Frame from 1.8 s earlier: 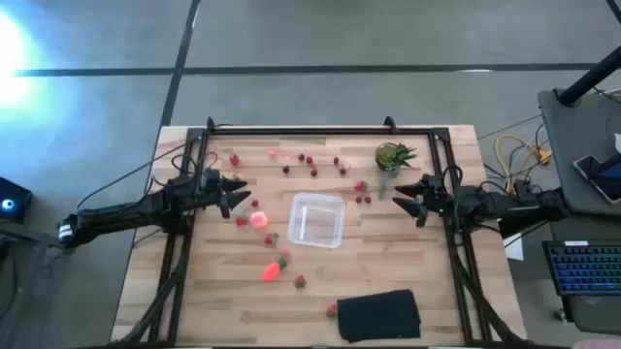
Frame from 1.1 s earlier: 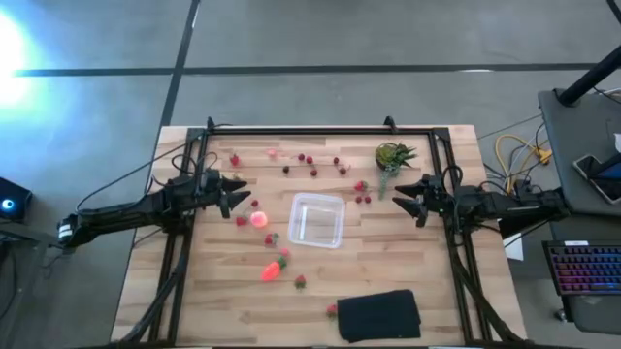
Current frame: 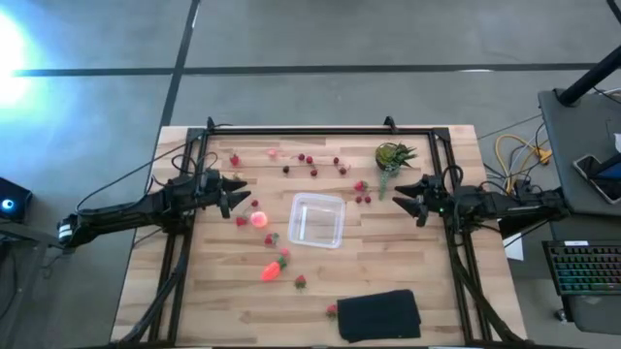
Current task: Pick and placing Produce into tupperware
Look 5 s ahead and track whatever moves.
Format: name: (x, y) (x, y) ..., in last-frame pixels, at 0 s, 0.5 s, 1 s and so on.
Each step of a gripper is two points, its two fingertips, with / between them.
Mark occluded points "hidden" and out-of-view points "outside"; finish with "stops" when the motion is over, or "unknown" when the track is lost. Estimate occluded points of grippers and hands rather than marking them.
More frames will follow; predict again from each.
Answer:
robot's right gripper: (392, 198)/(394, 189) (403, 183)/(401, 177) (386, 204)/(384, 196) (367, 235)/(377, 228) (377, 294)/(381, 276) (385, 308)/(379, 289) (367, 323)/(355, 309) (336, 326)/(327, 310) (336, 319)/(328, 303) (335, 318)/(328, 302) (331, 311)/(326, 299)

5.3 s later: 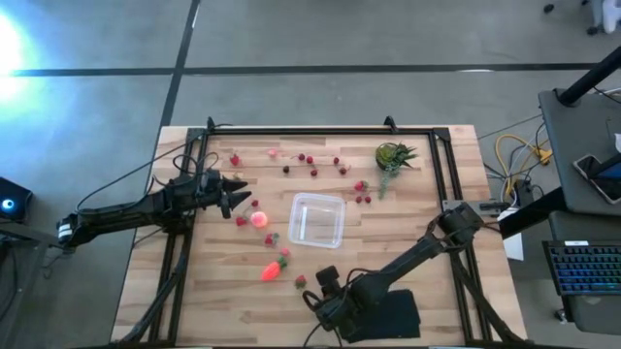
robot's right gripper: (328, 306)/(324, 297) (313, 268)/(315, 258) (323, 222)/(326, 214) (323, 223)/(328, 210) (321, 213)/(329, 198) (349, 188)/(363, 179) (367, 206)/(382, 200) (382, 209)/(397, 204) (365, 202)/(380, 200) (364, 200)/(376, 197) (366, 200)/(375, 198)

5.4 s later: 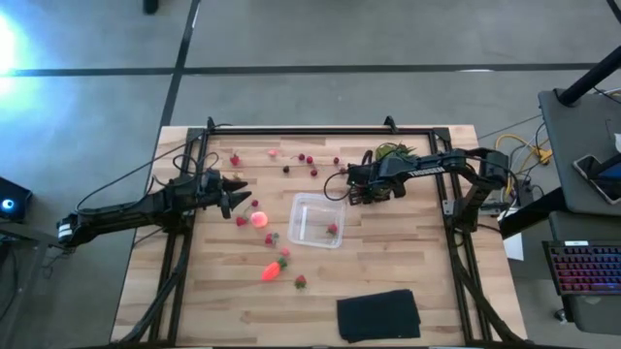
robot's right gripper: (367, 200)/(372, 199) (361, 198)/(364, 198) (329, 195)/(332, 193) (313, 232)/(316, 230) (326, 220)/(338, 214) (351, 205)/(363, 197) (350, 205)/(362, 198) (351, 209)/(363, 203) (351, 203)/(364, 199) (356, 203)/(368, 199) (355, 199)/(364, 197)

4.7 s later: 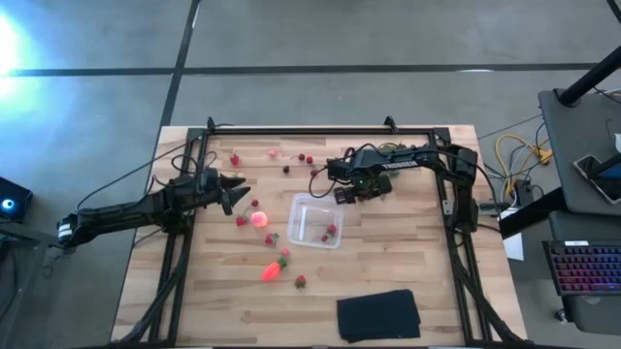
dark red cherry: hidden (360, 198) hidden hidden (333, 221) stops
robot's right gripper: (354, 202)/(366, 199) (356, 199)/(363, 197) (351, 191)/(354, 190) (317, 217)/(322, 215) (321, 198)/(335, 189) (348, 182)/(357, 171) (361, 171)/(368, 160) (369, 185)/(372, 173) (360, 187)/(360, 172) (358, 191)/(355, 174) (359, 195)/(359, 180)

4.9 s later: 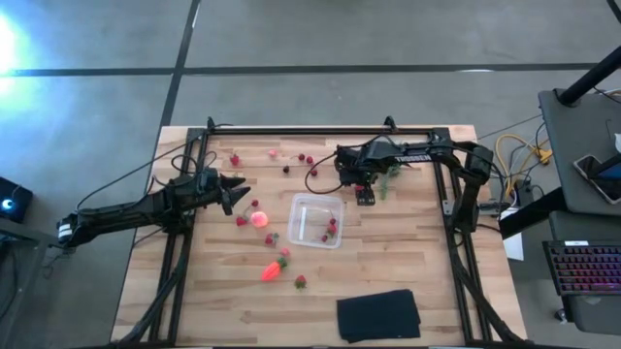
red strawberry: (361, 186) (361, 186) hidden (347, 190) (332, 205) (323, 220) hidden (321, 228) stops
robot's right gripper: (360, 194)/(359, 179) (362, 194)/(362, 183) (357, 191)/(358, 182) (349, 182)/(350, 175) (332, 203)/(332, 195) (326, 229)/(326, 221) (317, 235)/(318, 218) (309, 183)/(318, 171) (330, 174)/(341, 163) (342, 175)/(350, 165) (340, 176)/(347, 167)

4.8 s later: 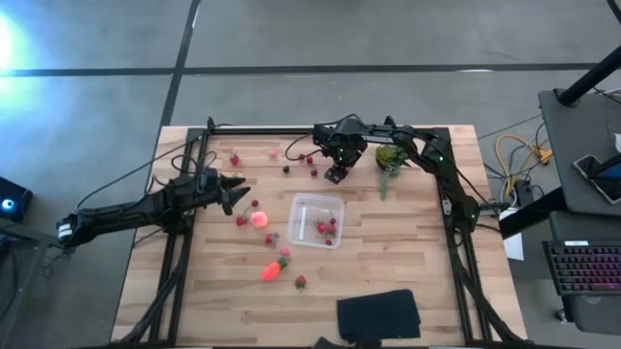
robot's right gripper: (341, 176)/(348, 167) (341, 176)/(347, 167) (347, 175)/(350, 171) (343, 179)/(345, 176) (327, 214)/(327, 210) (326, 194)/(333, 180) (332, 165)/(342, 158) (330, 163)/(340, 156) (334, 165)/(340, 160) (334, 164)/(338, 161) (332, 161)/(333, 160)

